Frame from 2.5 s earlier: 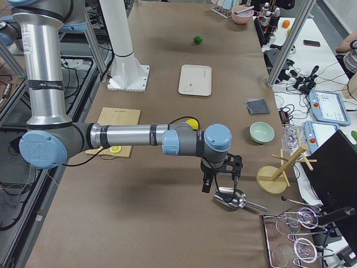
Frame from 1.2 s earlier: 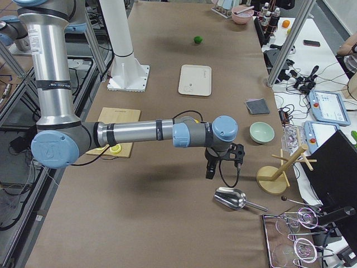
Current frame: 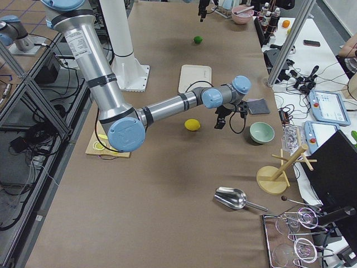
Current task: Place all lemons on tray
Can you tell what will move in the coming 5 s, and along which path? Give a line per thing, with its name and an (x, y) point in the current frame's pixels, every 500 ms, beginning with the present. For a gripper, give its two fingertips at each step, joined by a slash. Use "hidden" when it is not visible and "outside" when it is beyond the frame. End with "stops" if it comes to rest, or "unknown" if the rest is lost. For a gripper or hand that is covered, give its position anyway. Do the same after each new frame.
yellow lemon: (192, 125) (192, 125) (192, 125) (192, 125) (193, 122) (194, 120) (195, 115) (201, 101) (207, 87) (205, 87) (202, 87)
green lime: (198, 40) (198, 40) (198, 40) (198, 40) (199, 37) (200, 35) (201, 31) (207, 18) (212, 6) (213, 6) (215, 6)
right gripper: (218, 129)/(219, 126) (211, 127)/(212, 124) (205, 128)/(206, 124) (200, 131)/(201, 125) (198, 128)/(200, 122) (197, 126)/(198, 119) (197, 121)/(199, 114) (203, 107)/(204, 100) (209, 92)/(209, 85) (207, 92)/(207, 85) (205, 91)/(205, 85)
left gripper: (201, 22)/(201, 20) (201, 29)/(201, 27) (201, 35)/(200, 32) (200, 40)/(199, 37) (200, 38)/(200, 35) (200, 37)/(200, 33) (202, 32)/(202, 29) (207, 20)/(207, 16) (213, 7)/(213, 4) (214, 7)/(214, 4) (215, 7)/(215, 4)

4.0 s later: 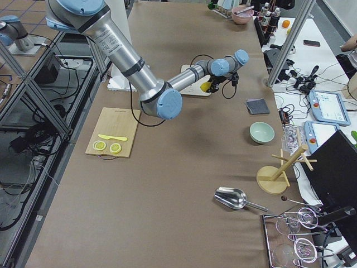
green lime: (212, 6) (213, 6) (215, 6) (216, 6) (211, 18) (207, 36) (202, 56) (199, 64) (198, 68) stops
right gripper: (209, 92)/(209, 85) (207, 92)/(207, 85) (205, 91)/(205, 85) (203, 91)/(203, 84) (215, 96)/(216, 91) (225, 111)/(226, 108) (234, 134)/(233, 131) (224, 139)/(224, 135) (215, 150)/(215, 146) (207, 166)/(207, 162) (202, 178)/(203, 174)
left gripper: (213, 7)/(213, 4) (214, 7)/(214, 4) (215, 7)/(215, 4) (217, 7)/(217, 3) (212, 20)/(212, 16) (208, 38)/(207, 34) (203, 59)/(203, 54) (200, 66)/(199, 62) (201, 62)/(201, 58) (206, 50)/(206, 46) (207, 38)/(207, 35)

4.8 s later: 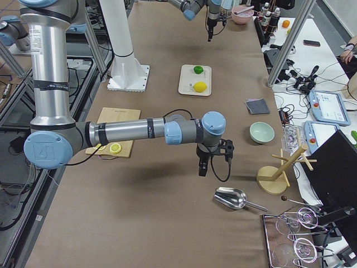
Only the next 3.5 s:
right gripper: (202, 176)/(202, 173) (202, 182)/(203, 178) (202, 187)/(203, 182) (202, 192)/(203, 187) (201, 194)/(202, 190) (197, 195)/(198, 190) (195, 195)/(196, 190) (192, 195)/(193, 190)
left gripper: (209, 42)/(209, 39) (205, 30)/(205, 28) (200, 19)/(200, 17) (195, 8)/(195, 5) outside outside outside outside

